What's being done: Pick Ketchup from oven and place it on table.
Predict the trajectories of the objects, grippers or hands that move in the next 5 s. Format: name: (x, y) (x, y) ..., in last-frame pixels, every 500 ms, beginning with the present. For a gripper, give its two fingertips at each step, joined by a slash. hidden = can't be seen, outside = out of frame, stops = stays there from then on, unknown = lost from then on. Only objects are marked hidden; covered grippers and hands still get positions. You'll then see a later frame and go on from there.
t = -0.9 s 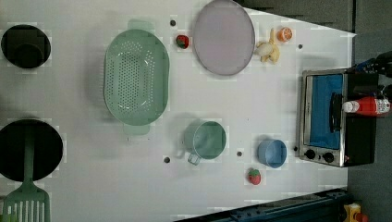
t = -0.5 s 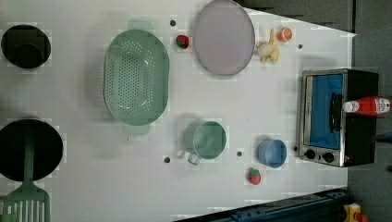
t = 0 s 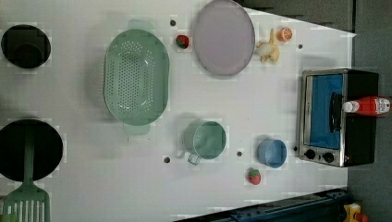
red ketchup bottle: (369, 106) (369, 106) (369, 106) (368, 105) (367, 104) (370, 105) (383, 110) (386, 107) (370, 106) (324, 112) (277, 118)
black robot gripper: outside outside outside outside (377, 92)/(380, 117) (377, 94)/(379, 117) outside outside outside outside (269, 104)/(285, 121)

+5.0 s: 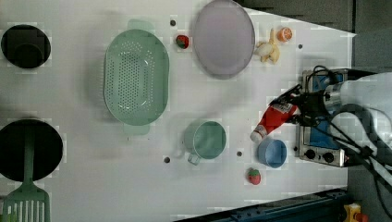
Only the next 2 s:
red ketchup bottle: (274, 118) (257, 125) (254, 123) stops
black robot gripper: (269, 104)/(285, 121) (254, 111)/(268, 129) (259, 102)/(275, 123) outside outside

